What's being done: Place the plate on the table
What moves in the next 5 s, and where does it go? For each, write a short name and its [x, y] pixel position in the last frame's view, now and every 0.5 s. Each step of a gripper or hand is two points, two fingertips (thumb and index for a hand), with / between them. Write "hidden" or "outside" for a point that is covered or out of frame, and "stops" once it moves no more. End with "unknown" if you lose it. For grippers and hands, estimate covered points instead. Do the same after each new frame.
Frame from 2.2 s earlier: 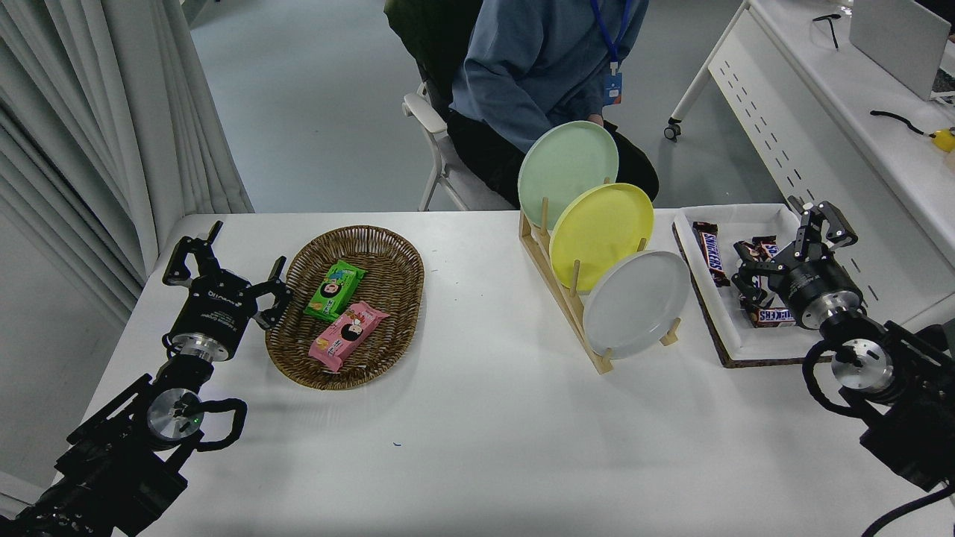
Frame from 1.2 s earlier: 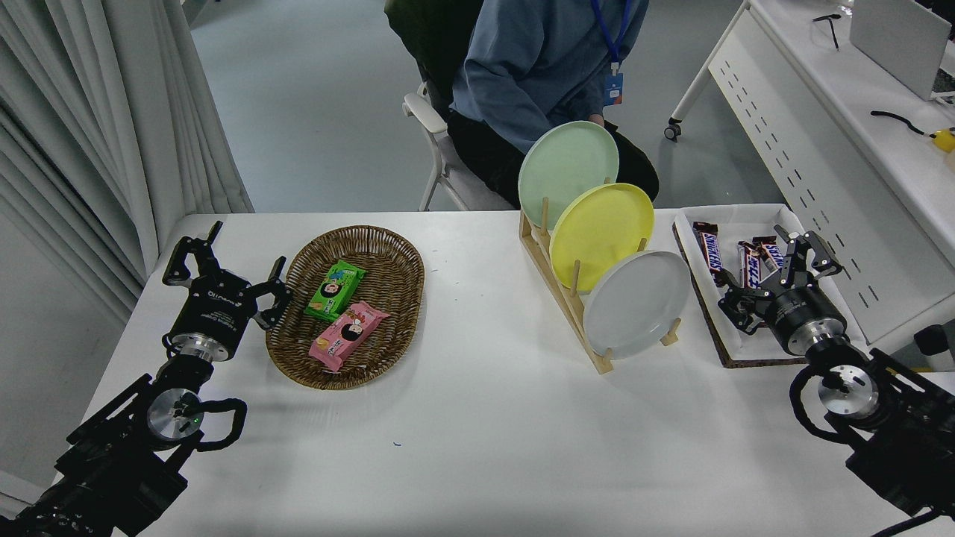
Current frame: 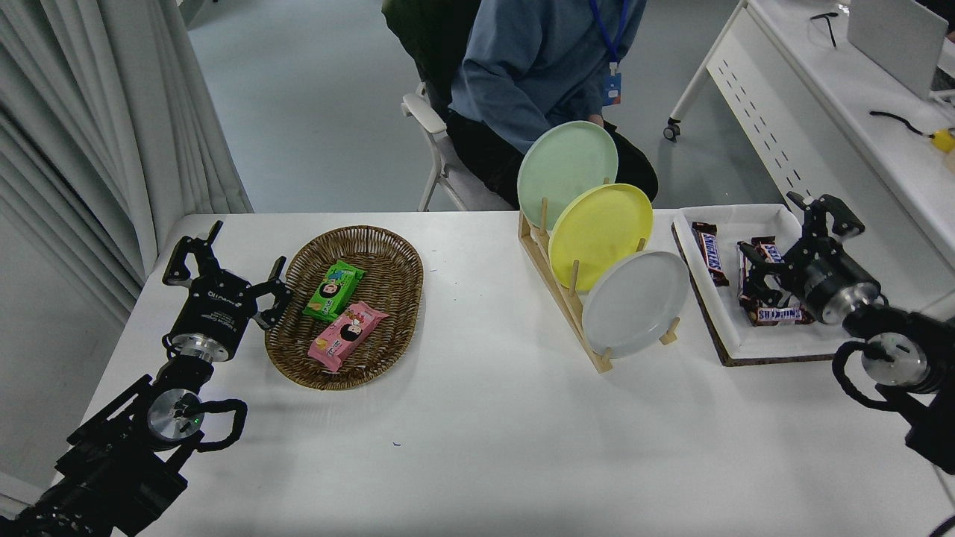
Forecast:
robot's right gripper: [799, 193]/[754, 241] [732, 214]/[720, 273] [732, 226]/[729, 289] [708, 225]/[709, 289] [670, 223]/[673, 286] [657, 212]/[661, 274] [654, 205]/[656, 254] [649, 215]/[652, 254] [647, 231]/[650, 255] stops

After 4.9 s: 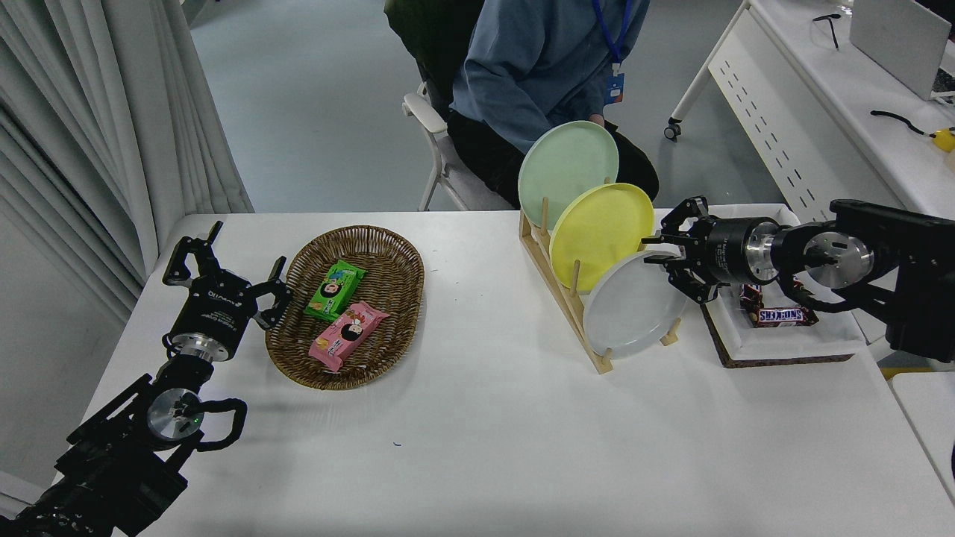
grey plate: [636, 304] [636, 304] [636, 304] [639, 296] [635, 263] [622, 204] [576, 209] [516, 292] [473, 380] [457, 428] [465, 445]
robot's right gripper: [650, 234]/[652, 250] [651, 236]/[652, 247] [654, 239]/[654, 247] [653, 244]/[653, 244] [653, 197]/[653, 197] [658, 124]/[658, 124] [617, 133]/[617, 133] [561, 239]/[561, 239] [520, 325]/[520, 325] [508, 385]/[508, 385] [521, 410]/[521, 410]

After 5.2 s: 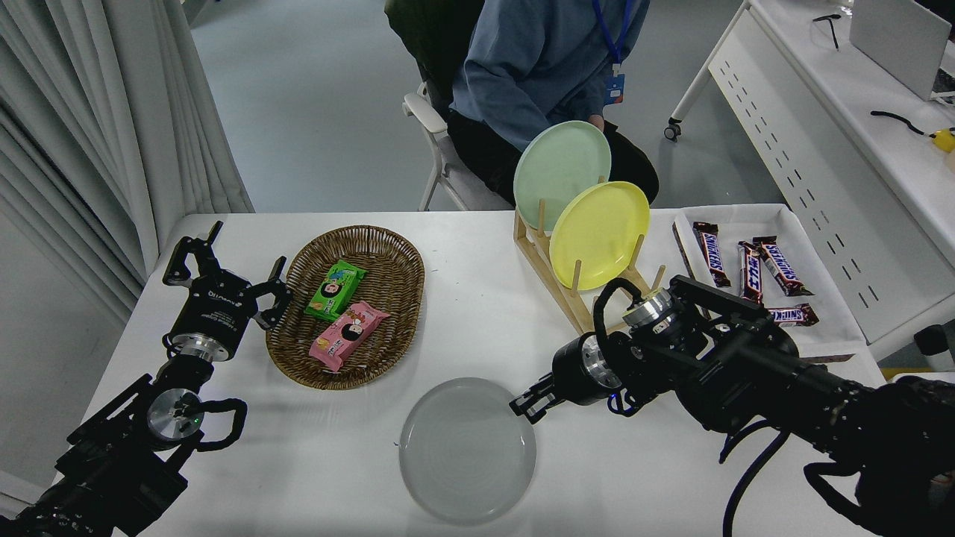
human hand on the left: outside outside outside outside outside [520, 149]/[509, 160] [510, 143]/[497, 149] [507, 148]/[495, 155] [510, 143]/[498, 149] [479, 112]/[482, 128] [478, 120]/[472, 131]
human hand on the right: outside outside outside [595, 141]/[602, 152] [549, 115]/[557, 121] [511, 98]/[517, 105] [499, 96]/[505, 102] [501, 97]/[507, 104] [497, 92]/[503, 98] [528, 46]/[537, 52] [512, 32]/[517, 39]
robot's right gripper: [523, 413]/[523, 413] [527, 417]/[527, 417] [539, 411]/[521, 425] [552, 396]/[514, 426] [501, 361]/[468, 401] [489, 288]/[465, 345] [547, 163]/[525, 231] [694, 54]/[638, 117] [805, 95]/[736, 138] [801, 170]/[739, 206] [766, 185]/[709, 222]

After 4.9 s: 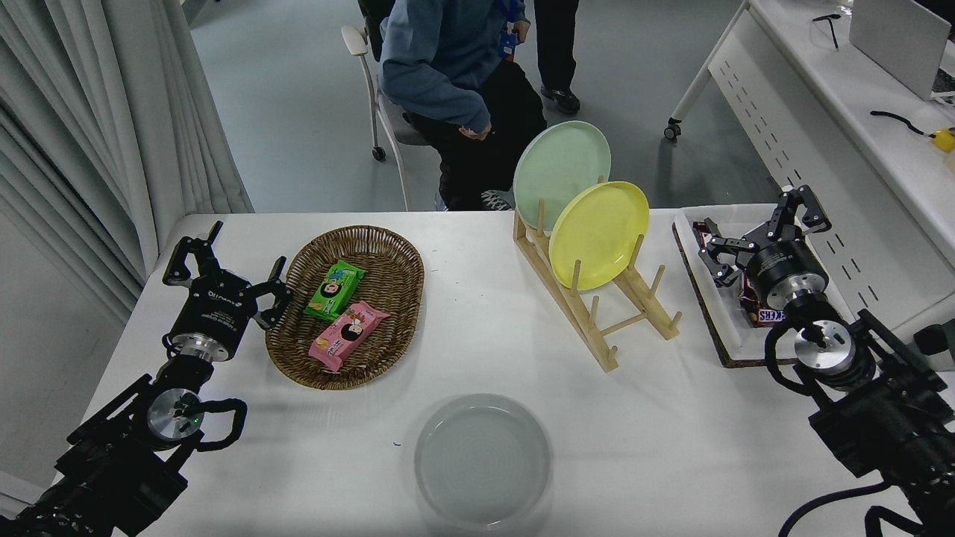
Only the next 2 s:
human hand on the left: [489, 128]/[483, 139] [432, 87]/[426, 100] [407, 21]/[400, 34] [410, 24]/[406, 39] [267, 43]/[261, 54]
human hand on the right: [513, 34]/[519, 42] [504, 21]/[507, 28] outside [520, 45]/[526, 56] [434, 28]/[439, 36]
robot's right gripper: [772, 184]/[714, 220] [752, 185]/[696, 222] [757, 209]/[701, 245] [750, 222]/[693, 255] [750, 223]/[693, 256]

